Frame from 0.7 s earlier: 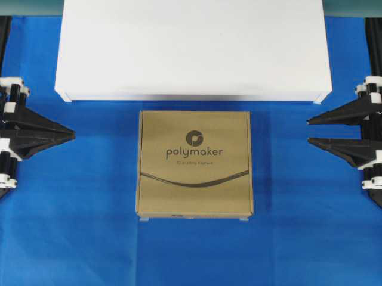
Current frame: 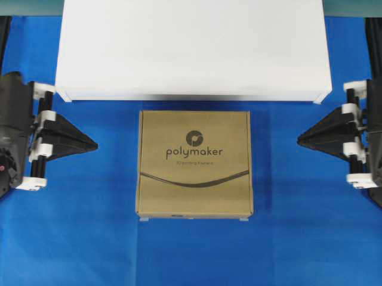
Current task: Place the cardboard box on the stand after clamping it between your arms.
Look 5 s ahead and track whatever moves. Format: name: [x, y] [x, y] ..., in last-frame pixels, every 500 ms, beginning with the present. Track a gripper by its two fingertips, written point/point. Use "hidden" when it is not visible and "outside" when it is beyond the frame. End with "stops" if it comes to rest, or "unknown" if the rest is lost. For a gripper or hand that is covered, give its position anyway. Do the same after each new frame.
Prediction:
brown cardboard box: [195, 164] [195, 164] [195, 164] [195, 164] [195, 164] [194, 164] [193, 164] [198, 163] [199, 149] [200, 137] [200, 126]
robot's left gripper: [97, 142]/[97, 146] [105, 149]/[104, 153] [106, 135]/[102, 174] [118, 137]/[114, 178] [132, 141]/[130, 179] [145, 140]/[143, 178] [147, 140]/[146, 178] [154, 139]/[152, 177] [152, 121]/[151, 163] [140, 93]/[139, 143] [141, 87]/[141, 138]
robot's right gripper: [298, 138]/[298, 137] [297, 151]/[297, 149] [292, 172]/[293, 134] [279, 178]/[280, 140] [255, 180]/[256, 143] [240, 178]/[242, 142] [240, 178]/[241, 142] [241, 177]/[243, 141] [252, 167]/[253, 126] [263, 153]/[263, 104] [262, 149]/[263, 101]

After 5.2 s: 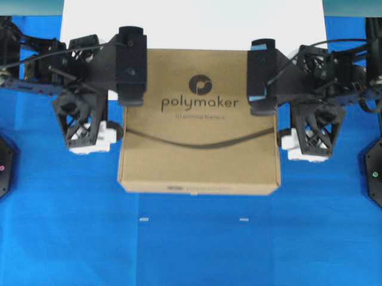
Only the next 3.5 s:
brown cardboard box: [200, 122] [196, 93] [198, 64] [197, 53] [195, 41] [196, 35] [198, 34] [199, 31]
robot's left gripper: [143, 83]/[144, 132] [142, 62]/[146, 106] [149, 25]/[154, 69] [150, 14]/[155, 55] [150, 4]/[157, 43] [151, 6]/[157, 45] [153, 4]/[160, 42] [149, 1]/[157, 38]
robot's right gripper: [261, 144]/[263, 97] [252, 110]/[255, 67] [251, 86]/[255, 46] [248, 72]/[251, 36] [242, 46]/[245, 11] [241, 47]/[243, 12] [243, 47]/[246, 14] [248, 49]/[252, 15]

